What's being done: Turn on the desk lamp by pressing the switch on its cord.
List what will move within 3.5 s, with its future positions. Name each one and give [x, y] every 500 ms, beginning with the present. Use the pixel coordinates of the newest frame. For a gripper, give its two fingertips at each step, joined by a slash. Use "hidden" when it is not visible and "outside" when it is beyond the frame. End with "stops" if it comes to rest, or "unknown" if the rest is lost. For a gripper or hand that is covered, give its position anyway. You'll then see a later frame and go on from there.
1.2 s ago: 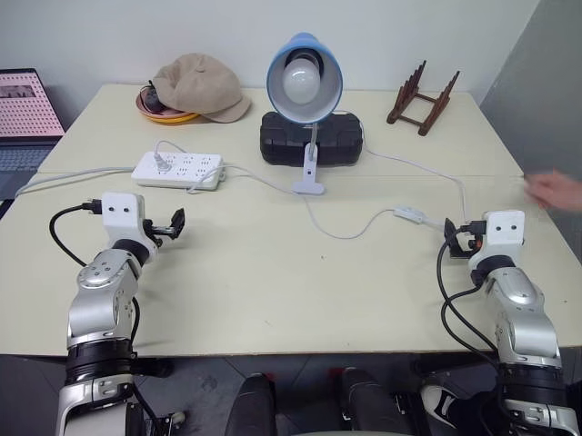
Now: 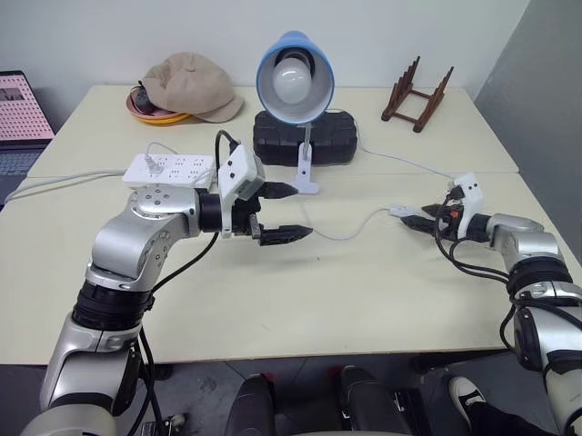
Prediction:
white inline cord switch: [404, 213] [401, 213] [389, 208] [359, 193] [353, 201] [348, 205] [344, 205] [339, 204]
left gripper: [313, 231]/[298, 191] [319, 237]/[304, 197] [326, 233]/[314, 202] [343, 209]/[340, 206] [349, 203]/[346, 200] [353, 199]/[351, 197] [346, 202]/[343, 199] [347, 208]/[343, 206]
right gripper: [400, 219]/[422, 208] [397, 223]/[415, 214] [391, 218]/[401, 211] [362, 208]/[373, 194] [355, 215]/[366, 199] [350, 220]/[361, 203] [347, 221]/[359, 204] [344, 219]/[356, 202]

